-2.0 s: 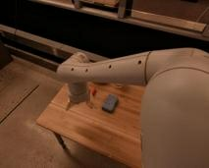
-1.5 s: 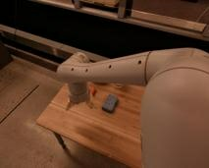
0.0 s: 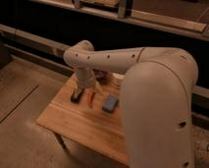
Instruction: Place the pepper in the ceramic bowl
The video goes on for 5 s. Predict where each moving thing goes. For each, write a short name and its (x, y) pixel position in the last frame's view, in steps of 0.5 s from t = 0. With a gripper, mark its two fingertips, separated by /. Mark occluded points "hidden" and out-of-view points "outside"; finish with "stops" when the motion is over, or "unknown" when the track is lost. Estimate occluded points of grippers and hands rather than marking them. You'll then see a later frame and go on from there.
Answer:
robot's right gripper: (79, 97)/(101, 95) (84, 95)/(107, 94) (87, 90)/(110, 90) (88, 87)/(110, 87) (90, 87)/(111, 86) (83, 87)/(103, 87) (84, 90)/(104, 90) (88, 91)/(104, 92) (91, 94)/(99, 94) (89, 94)/(98, 94) (86, 94)/(100, 94)

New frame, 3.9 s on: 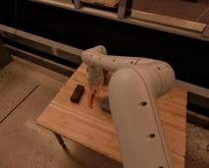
red chili pepper: (92, 97) (92, 97) (91, 97) (91, 97) (91, 97) (92, 97) (93, 95) (98, 85) (104, 78) (106, 75) (107, 73)
robot's right gripper: (91, 93)/(100, 94) (90, 94)/(98, 94) (88, 94)/(98, 94) (86, 93)/(100, 94) (86, 95)/(100, 96) (90, 95)/(96, 95) (93, 93)/(95, 93) (98, 79)/(100, 79) (106, 73)/(107, 73) (107, 72)/(108, 72) (107, 70)/(109, 70)

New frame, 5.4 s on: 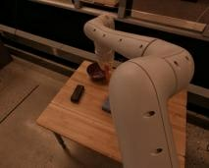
red chili pepper: (107, 73) (107, 73) (105, 69) (103, 64) (101, 63) (99, 65) (98, 67) (98, 68) (98, 68) stops
robot's right gripper: (107, 69)/(109, 69) (108, 69)/(109, 69) (108, 61)/(110, 61) (104, 59)/(105, 59) (100, 59)/(101, 59) (98, 63)/(99, 63) (98, 64)/(99, 65) (98, 64)/(99, 64) (94, 64)/(104, 65) (90, 64)/(108, 64) (90, 64)/(108, 64)

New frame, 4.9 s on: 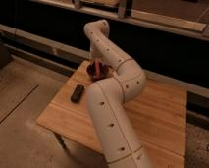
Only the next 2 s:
robot's right gripper: (90, 64)/(108, 64) (90, 61)/(109, 61) (92, 54)/(112, 55) (89, 58)/(110, 60) (89, 62)/(111, 64)

